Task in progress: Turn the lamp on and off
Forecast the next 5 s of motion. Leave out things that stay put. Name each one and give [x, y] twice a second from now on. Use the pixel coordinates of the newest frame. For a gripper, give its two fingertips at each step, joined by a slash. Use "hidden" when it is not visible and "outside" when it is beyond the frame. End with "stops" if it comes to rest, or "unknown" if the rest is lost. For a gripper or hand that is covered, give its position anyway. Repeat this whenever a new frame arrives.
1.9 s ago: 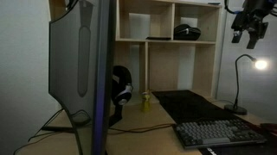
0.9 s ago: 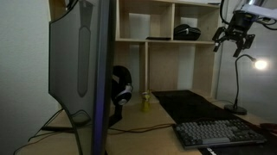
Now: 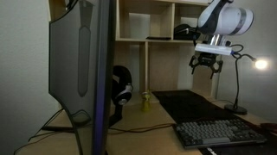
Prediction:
gripper: [210, 78]/[193, 74] [208, 93]/[195, 87] [206, 96]/[195, 90] [194, 101]/[188, 94] [194, 104]/[189, 97] [191, 106]/[187, 98] [190, 105]/[186, 98] [190, 105]/[186, 98] [189, 104]/[187, 100] [189, 104]/[187, 101] [189, 104]/[188, 102]

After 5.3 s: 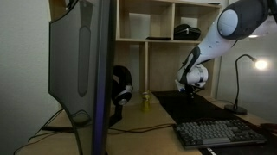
gripper: [189, 104]/[188, 101] [192, 105]/[188, 99] [191, 104]/[189, 102] [191, 104]/[190, 102] [193, 105]/[189, 100] [194, 101]/[188, 95] [197, 91]/[191, 85] [198, 92]/[192, 86] [196, 102]/[191, 95] [195, 103]/[190, 97] [195, 105]/[191, 99]

